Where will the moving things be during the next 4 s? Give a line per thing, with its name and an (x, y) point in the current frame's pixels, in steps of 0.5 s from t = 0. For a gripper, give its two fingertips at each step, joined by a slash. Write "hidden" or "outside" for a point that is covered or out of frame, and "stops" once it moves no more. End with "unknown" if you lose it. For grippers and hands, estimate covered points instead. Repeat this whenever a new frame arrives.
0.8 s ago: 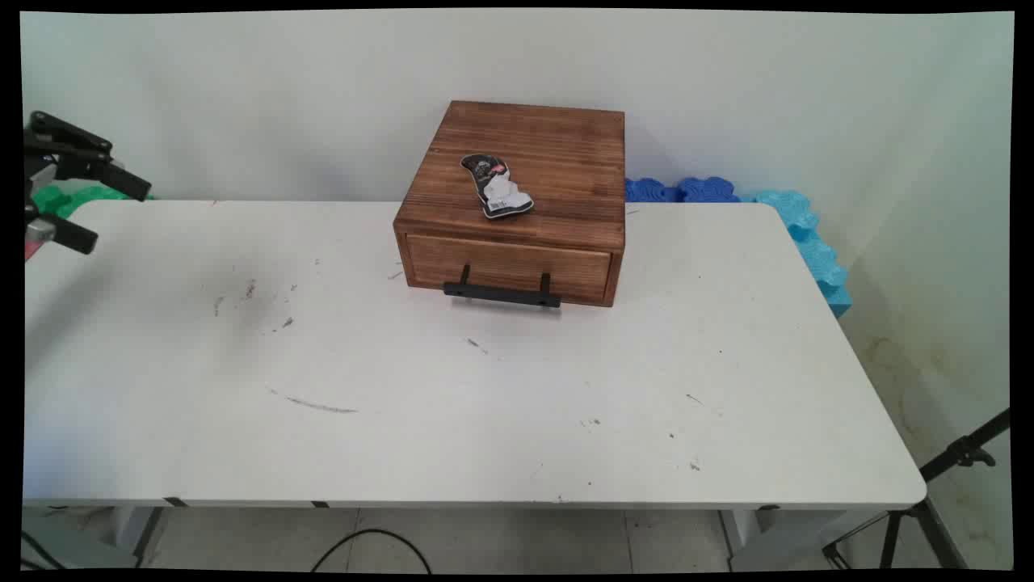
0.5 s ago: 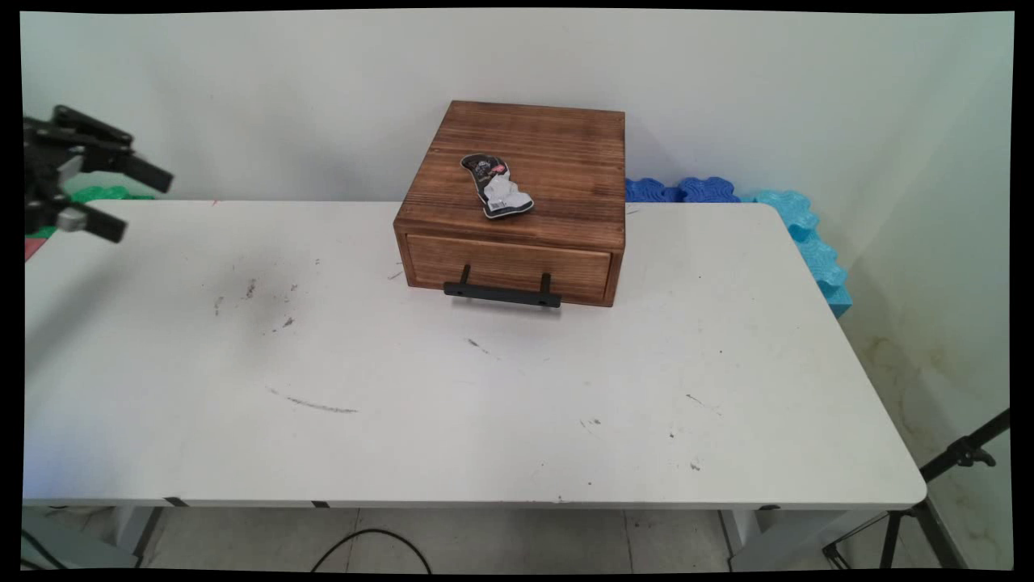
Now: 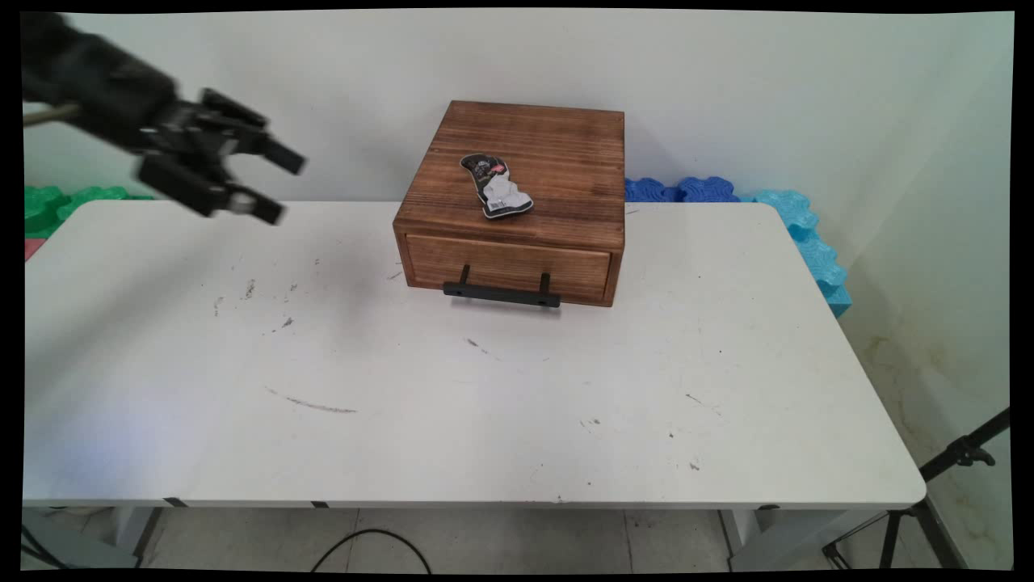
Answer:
wooden drawer with black handle: (507, 259) (507, 259) (507, 259) (507, 259) (507, 260) (506, 267) (504, 279) (500, 297) (498, 309)
robot gripper: (302, 167)/(279, 215) (407, 201)/(395, 257) (449, 235)/(438, 290) (483, 266)/(472, 319) (496, 285)/(489, 337) (499, 302)/(495, 356) (497, 324)/(493, 381) (488, 353)/(480, 414) (481, 372)/(470, 436)

